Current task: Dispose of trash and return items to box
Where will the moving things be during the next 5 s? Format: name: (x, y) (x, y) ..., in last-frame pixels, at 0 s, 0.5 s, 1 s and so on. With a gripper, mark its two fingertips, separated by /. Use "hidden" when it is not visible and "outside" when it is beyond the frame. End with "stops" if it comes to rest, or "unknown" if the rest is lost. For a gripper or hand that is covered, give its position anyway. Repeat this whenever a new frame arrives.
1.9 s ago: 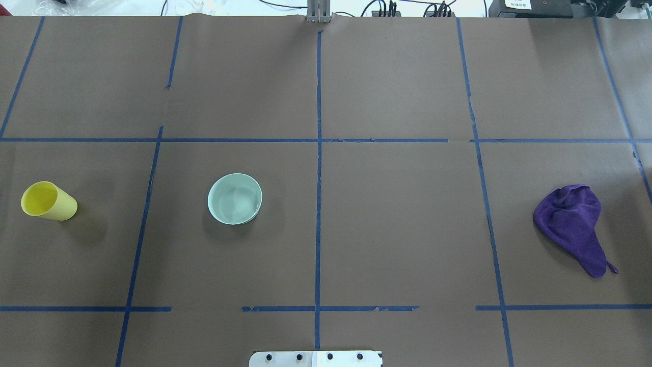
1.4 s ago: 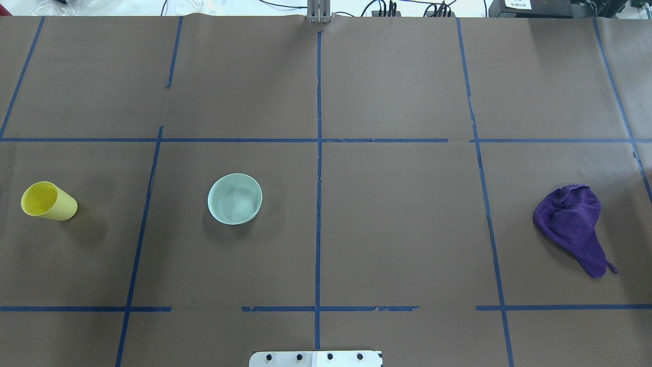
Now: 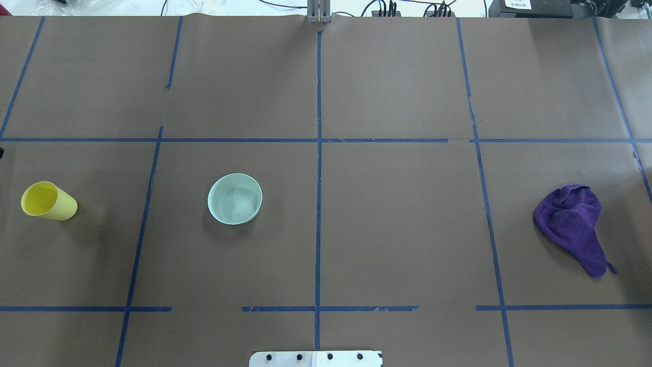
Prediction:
yellow cup: (49, 201) (49, 201) (49, 201) (46, 207) (5, 207) hidden hidden hidden hidden hidden hidden
robot's left gripper: outside/(2, 152) (12, 176)/(40, 185) (22, 193)/(36, 196) (30, 196)/(31, 196) outside outside outside outside outside outside outside

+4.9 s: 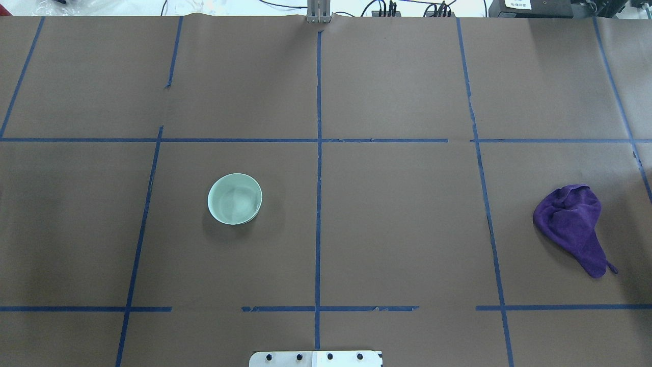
purple cloth: (573, 226) (573, 226) (573, 226) (573, 226) (576, 229) (591, 226) (631, 212) hidden hidden hidden hidden
robot's left gripper: outside outside outside outside outside outside outside outside outside outside/(27, 92) (102, 141)/(133, 141)
robot's right gripper: outside outside (605, 182)/(640, 173) (551, 214)/(586, 207) (568, 223)/(580, 219) (594, 211)/(596, 210) outside outside outside outside outside

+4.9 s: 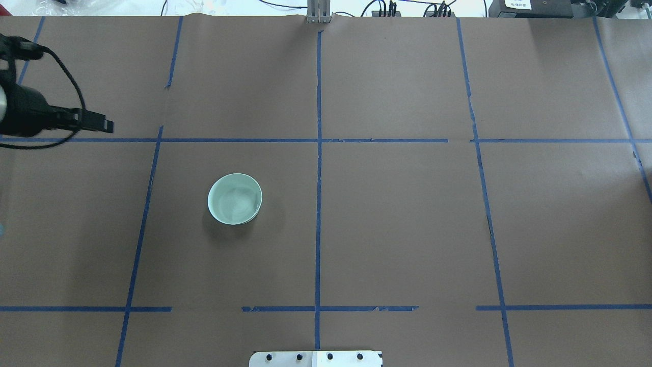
pale green bowl: (235, 199) (235, 199) (235, 199) (236, 200) (216, 188) (110, 144) (33, 131) hidden hidden hidden hidden
robot's left gripper: (72, 122)/(107, 124) (177, 194)/(203, 188) (207, 214)/(228, 207) (216, 212)/(222, 210) (196, 193)/(197, 193) (85, 131)/(86, 131) outside outside outside outside outside

